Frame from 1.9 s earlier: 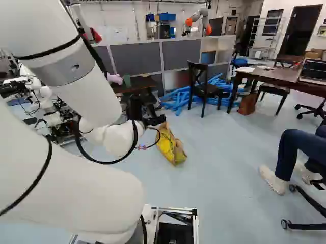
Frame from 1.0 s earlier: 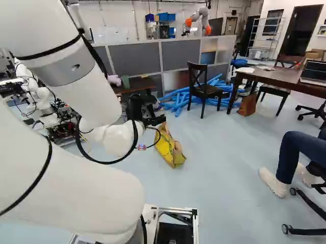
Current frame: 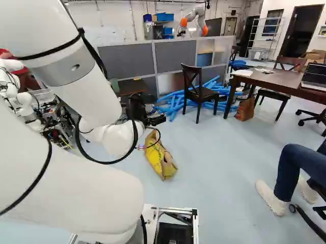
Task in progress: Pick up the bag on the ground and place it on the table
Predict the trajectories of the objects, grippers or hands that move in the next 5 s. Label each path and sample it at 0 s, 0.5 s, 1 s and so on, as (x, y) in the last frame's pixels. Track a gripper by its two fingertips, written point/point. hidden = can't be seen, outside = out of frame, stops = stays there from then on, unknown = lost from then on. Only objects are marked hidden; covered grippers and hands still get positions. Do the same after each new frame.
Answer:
yellow and tan tote bag: (160, 157) (159, 166) (158, 173) (156, 176) stops
black two-finger gripper: (129, 108)/(156, 107) (129, 109)/(156, 107) (130, 109)/(157, 107) (130, 109)/(157, 108) (131, 111)/(157, 109) (132, 114)/(157, 111) (134, 118)/(158, 115) (137, 124)/(159, 121) (138, 131)/(160, 128) (140, 139)/(161, 136) (142, 146)/(161, 143)

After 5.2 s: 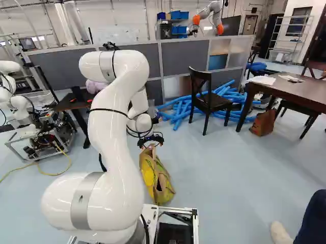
black two-finger gripper: (142, 148)/(161, 145) (142, 152)/(162, 149) (143, 156)/(162, 151) (144, 160)/(162, 153) (145, 163)/(162, 155) (146, 166)/(161, 158) (148, 168)/(160, 161) (150, 170)/(159, 164) (151, 167)/(157, 163) (152, 165)/(156, 163) (153, 163)/(155, 162)

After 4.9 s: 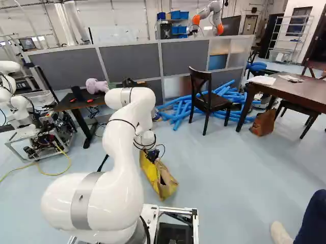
yellow and tan tote bag: (157, 175) (156, 174) (155, 173) (153, 173) (152, 173) (151, 172) (150, 170) (149, 168) (148, 166) (148, 163) (148, 160)
black two-finger gripper: (153, 163)/(155, 162) (151, 162)/(153, 161) (150, 161)/(152, 160) (147, 161)/(150, 160) (145, 162)/(148, 161) (144, 161)/(147, 160) (144, 158)/(146, 157) (143, 155)/(146, 154) (142, 152)/(145, 151) (141, 149)/(144, 148) (142, 146)/(145, 145)

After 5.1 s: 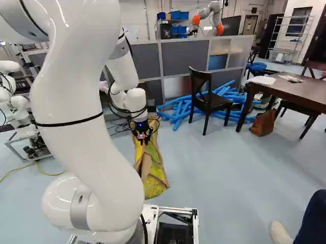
yellow and tan tote bag: (148, 159) (148, 156) (149, 152) (149, 148) (150, 144) (151, 141) (150, 138) (148, 134) stops
black two-finger gripper: (142, 145)/(145, 144) (142, 141)/(146, 140) (143, 136)/(147, 135) (144, 131)/(148, 131) (145, 127)/(149, 126) (145, 123)/(149, 122) (144, 118)/(149, 118) (142, 114)/(148, 113) (142, 111)/(147, 110) stops

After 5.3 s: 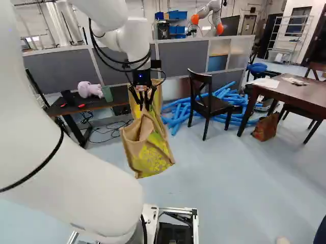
yellow and tan tote bag: (147, 132) (147, 132) (148, 132) (148, 132) (147, 132) (148, 132) (148, 132) (146, 132) (149, 130) (148, 127) (148, 122)
black two-finger gripper: (142, 111)/(147, 110) (142, 111)/(147, 110) (142, 111)/(147, 110) (142, 111)/(147, 110) (142, 111)/(147, 110) (142, 111)/(147, 110) (142, 111)/(148, 110) (142, 111)/(147, 110) (143, 109)/(148, 108) (143, 106)/(149, 106) (142, 103)/(147, 103)

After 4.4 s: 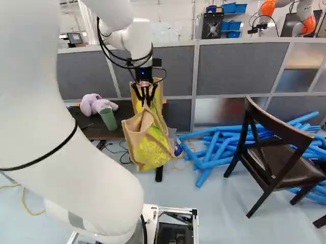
yellow and tan tote bag: (148, 128) (148, 123) (147, 119) (146, 116) (144, 113) (142, 112) (142, 109) (143, 107) stops
black two-finger gripper: (143, 107)/(149, 106) (143, 104)/(148, 103) (141, 101)/(146, 100) (140, 98)/(145, 97) (138, 96)/(143, 95) (137, 94)/(141, 93) (137, 92)/(141, 91) (138, 91)/(143, 89) (139, 89)/(143, 88) (137, 88)/(146, 87) (133, 87)/(151, 86)

